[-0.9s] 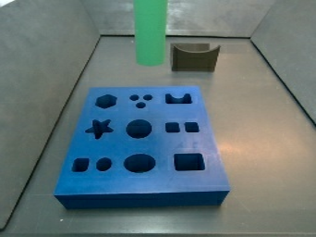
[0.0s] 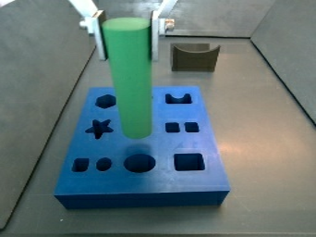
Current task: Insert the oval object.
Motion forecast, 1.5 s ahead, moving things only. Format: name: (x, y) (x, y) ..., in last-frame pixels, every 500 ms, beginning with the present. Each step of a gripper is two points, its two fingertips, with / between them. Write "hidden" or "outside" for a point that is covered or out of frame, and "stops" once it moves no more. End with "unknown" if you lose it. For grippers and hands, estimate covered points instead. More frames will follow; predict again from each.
green oval peg: (131, 81) (134, 108) (130, 121) (141, 137)
robot gripper: (105, 60)/(154, 61) (103, 88)/(157, 92) (103, 105)/(154, 108) (118, 120)/(163, 126)

